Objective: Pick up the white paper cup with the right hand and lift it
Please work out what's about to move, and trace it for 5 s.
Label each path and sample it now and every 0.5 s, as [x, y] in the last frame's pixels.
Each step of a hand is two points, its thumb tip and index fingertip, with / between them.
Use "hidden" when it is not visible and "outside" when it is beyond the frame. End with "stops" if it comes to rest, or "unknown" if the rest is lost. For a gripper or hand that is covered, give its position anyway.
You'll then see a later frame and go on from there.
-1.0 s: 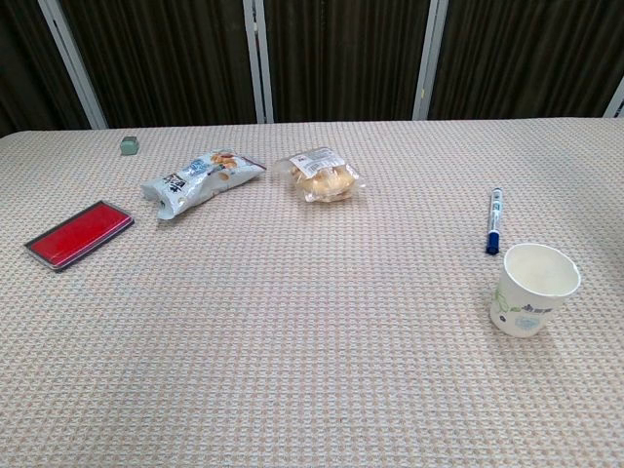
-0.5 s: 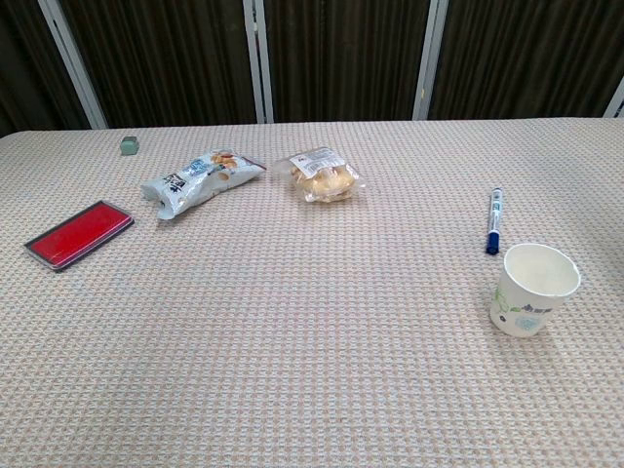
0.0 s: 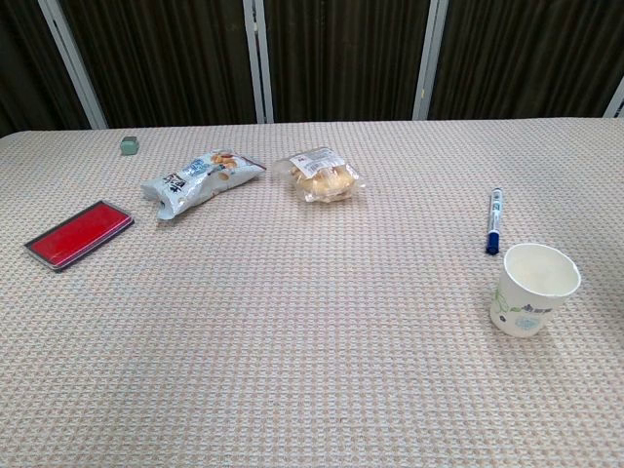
white paper cup: [531, 291] [531, 291] [531, 291] [531, 291] [519, 289] [475, 268] [494, 267] [526, 258] [535, 262] [535, 264] [533, 258]
right robot hand: outside [622, 273]/[576, 156] [584, 319]/[522, 214] [553, 311]/[512, 240] [525, 295]/[510, 253] [482, 273]/[471, 231] [506, 277]/[503, 236] [551, 276]/[537, 200] [525, 277]/[509, 212] [504, 281]/[493, 237] [495, 275]/[491, 235]

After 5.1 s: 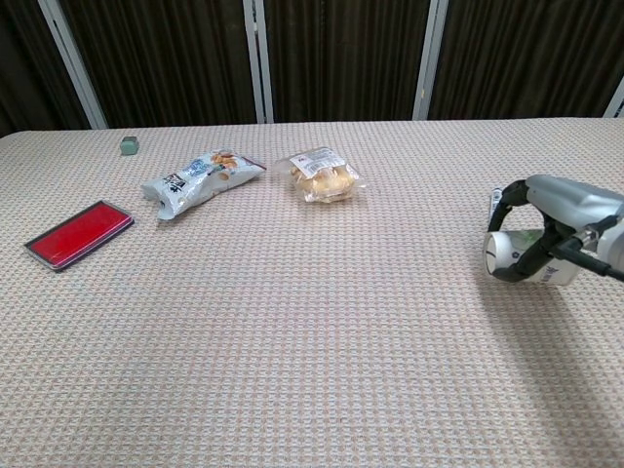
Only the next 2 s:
white paper cup: [532, 256] [480, 226] [472, 243] [479, 264] [498, 261]
right robot hand: [493, 274]/[490, 235] [447, 219]/[452, 188] [448, 229]/[455, 200] [467, 250]/[473, 221] [508, 254]/[515, 221]

